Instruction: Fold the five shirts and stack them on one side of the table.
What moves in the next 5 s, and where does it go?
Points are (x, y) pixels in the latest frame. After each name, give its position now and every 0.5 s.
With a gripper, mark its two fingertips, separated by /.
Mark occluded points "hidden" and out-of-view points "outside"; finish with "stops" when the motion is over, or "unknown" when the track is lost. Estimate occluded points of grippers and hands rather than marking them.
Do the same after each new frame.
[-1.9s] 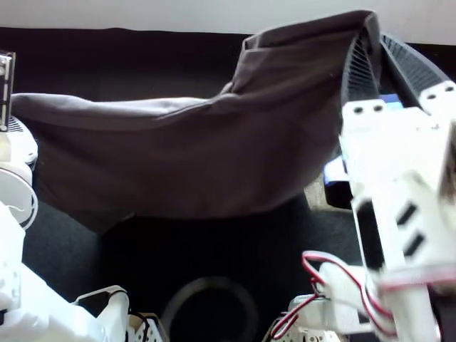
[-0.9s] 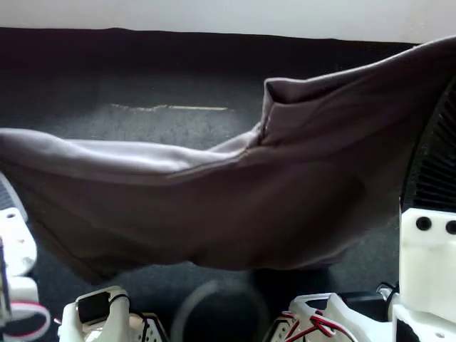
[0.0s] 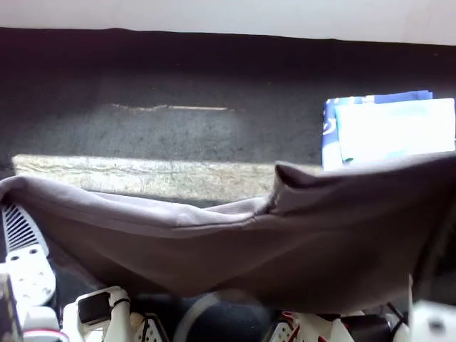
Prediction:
dark gray printed T-shirt: (246, 239) (198, 171) (184, 144) (183, 141) (187, 153) (188, 162) (190, 170) (194, 178) (199, 185) (199, 188) (198, 191)
left gripper: (6, 196)/(1, 196) (26, 109)/(20, 107) (48, 74)/(43, 74) (63, 64)/(58, 64) (77, 83)/(72, 83) (85, 105)/(80, 105) (93, 130)/(88, 130) (94, 159)/(89, 159) (90, 191)/(85, 191) (91, 206)/(86, 205) (94, 216)/(89, 214)
right gripper: outside (319, 10)/(332, 5) (284, 11)/(292, 9) (275, 26)/(281, 24) (266, 54)/(271, 52) (263, 75)/(269, 73) (263, 85)/(269, 83) (276, 94)/(282, 92) (295, 101)/(300, 99) (302, 132)/(308, 131) (306, 170)/(312, 168)

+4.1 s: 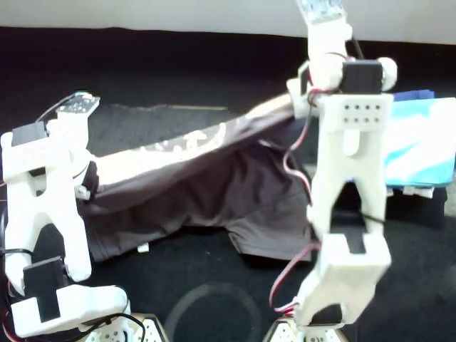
dark gray printed T-shirt: (199, 186) (199, 189) (198, 192) (197, 194) (197, 195) (199, 194) (197, 183) (191, 179) (187, 179) (184, 178) (182, 179)
left gripper: (88, 198)/(84, 197) (91, 208)/(87, 207) (95, 218)/(89, 216) (98, 227)/(92, 225) (87, 203)/(71, 192) (117, 187)/(107, 172) (109, 164)/(100, 151) (98, 159)/(89, 147) (87, 155)/(77, 145) (79, 155)/(69, 145) (77, 170)/(66, 159)
right gripper: (299, 102)/(304, 100) (303, 140)/(309, 138) (307, 177)/(313, 176) (311, 215)/(317, 214) (303, 202)/(321, 197) (274, 160)/(289, 156) (267, 149)/(284, 145) (265, 137)/(281, 134) (258, 138)/(275, 134) (267, 116)/(284, 113) (279, 111)/(296, 108)

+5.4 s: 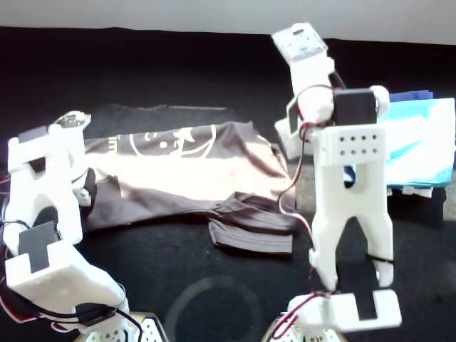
left gripper: (89, 212)/(78, 201) (75, 215)/(62, 206) (92, 221)/(76, 218) stops
right gripper: (287, 145)/(305, 141) (273, 177)/(291, 172) (254, 203)/(270, 196) (248, 216)/(263, 207) (239, 206)/(254, 196) (234, 231)/(247, 220) (230, 233)/(244, 223) (231, 236)/(245, 226) (228, 243)/(242, 233) (226, 247)/(238, 237) (233, 249)/(242, 241)

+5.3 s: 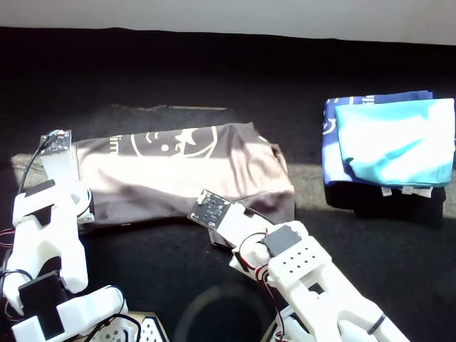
dark gray printed T-shirt: (182, 181) (181, 180) (179, 177) (175, 173) stops
right gripper: (237, 250)/(244, 243) (240, 243)/(245, 238) (244, 211)/(249, 207) (243, 168)/(248, 164) (238, 144)/(244, 141) (237, 148)/(245, 144) (236, 160)/(248, 154) (208, 180)/(219, 173) (192, 197)/(200, 190) (188, 196)/(195, 190) (180, 200)/(187, 194)

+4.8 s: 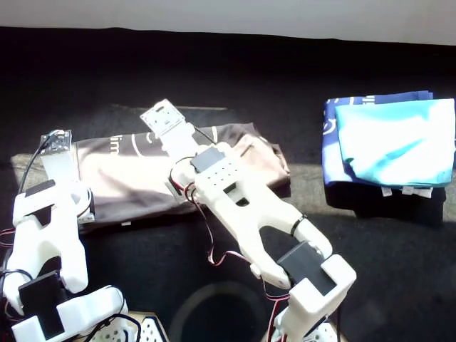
left gripper: (91, 219)/(74, 217) (91, 219)/(74, 217) (91, 219)/(74, 217) (91, 219)/(74, 217) (87, 214)/(70, 212) (76, 189)/(55, 191) (96, 185)/(63, 190) (94, 183)/(62, 187) (91, 181)/(60, 185) (89, 181)/(59, 185) (92, 182)/(66, 185)
right gripper: (182, 190)/(190, 185) (173, 209)/(181, 203) (212, 196)/(220, 191) (264, 208)/(272, 204) (294, 240)/(303, 239) (293, 241)/(303, 240) (292, 242)/(301, 240) stops

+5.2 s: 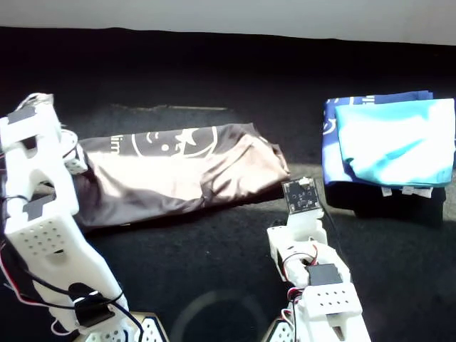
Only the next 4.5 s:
dark gray printed T-shirt: (174, 175) (174, 176) (128, 189) (112, 193) (124, 188) (147, 183) (157, 181) stops
left gripper: (94, 181)/(71, 184) (82, 183)/(74, 185) (23, 200)/(18, 202) (19, 192)/(14, 194) (69, 169)/(63, 170) (139, 158)/(133, 158) (181, 161)/(171, 159) (187, 165)/(171, 162) (103, 172)/(86, 172) (83, 232)/(67, 233)

